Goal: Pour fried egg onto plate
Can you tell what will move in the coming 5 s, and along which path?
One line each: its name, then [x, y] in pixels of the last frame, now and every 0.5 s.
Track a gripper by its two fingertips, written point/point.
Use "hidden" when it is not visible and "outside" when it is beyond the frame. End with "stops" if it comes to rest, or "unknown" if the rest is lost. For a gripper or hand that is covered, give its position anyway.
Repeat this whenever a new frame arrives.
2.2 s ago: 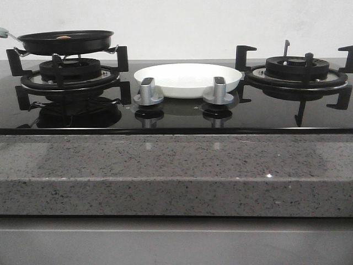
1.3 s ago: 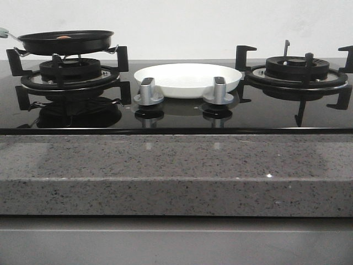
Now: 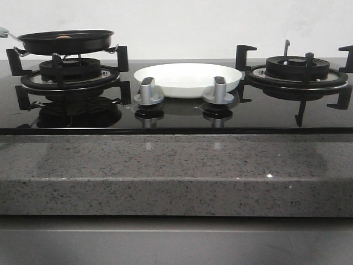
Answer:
white plate: [188, 79] [188, 79] [188, 79] [188, 79] [188, 79] [188, 79] [186, 79] [184, 78] [185, 20] [175, 2] [175, 52]
robot's right gripper: outside outside outside [260, 6]/[291, 14] [240, 50]/[257, 52] [235, 70]/[252, 72] [239, 77]/[250, 79] [240, 74]/[241, 75] [246, 36]/[248, 37] outside [253, 43]/[255, 43]

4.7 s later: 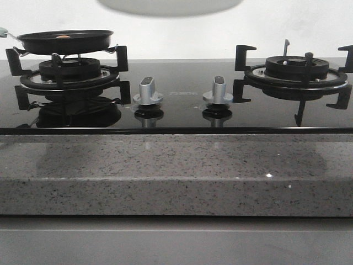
white plate: [170, 0] [178, 68] stops
black frying pan: [65, 42] [65, 42] [65, 42] [65, 42] [65, 42] [65, 42] [65, 42] [65, 42] [65, 42] [66, 41] [68, 23]
robot's left gripper: outside outside outside outside outside outside outside outside outside outside/[2, 6] [2, 10]/[3, 1]
robot's right gripper: outside [255, 52]/[258, 52] stops

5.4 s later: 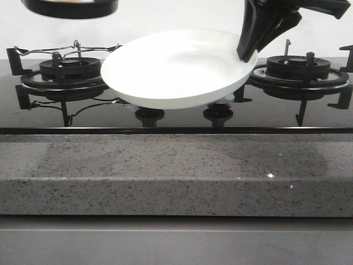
black frying pan: [70, 4] [101, 3] [133, 1] [164, 0] [162, 0] [129, 1] [75, 14] [62, 33] [65, 39] stops
fried egg: [67, 1] [99, 1] [130, 0] [161, 0] [162, 37] [160, 86] stops

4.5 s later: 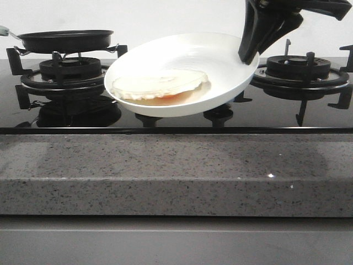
white plate: [182, 75] [182, 75] [182, 75] [182, 75] [182, 57] [183, 35] [186, 60] [186, 76] stops
fried egg: [160, 86] [160, 86] [160, 86] [160, 86] [162, 66] [165, 40] [169, 64] [170, 78] stops
robot's right gripper: [256, 52]/[258, 52] [256, 52]/[258, 52] [256, 52]/[258, 52] [256, 52]/[258, 52] [255, 30]/[257, 31] [248, 16]/[250, 17] [243, 59]/[244, 60] [237, 65]/[249, 69] outside/[266, 3] outside outside

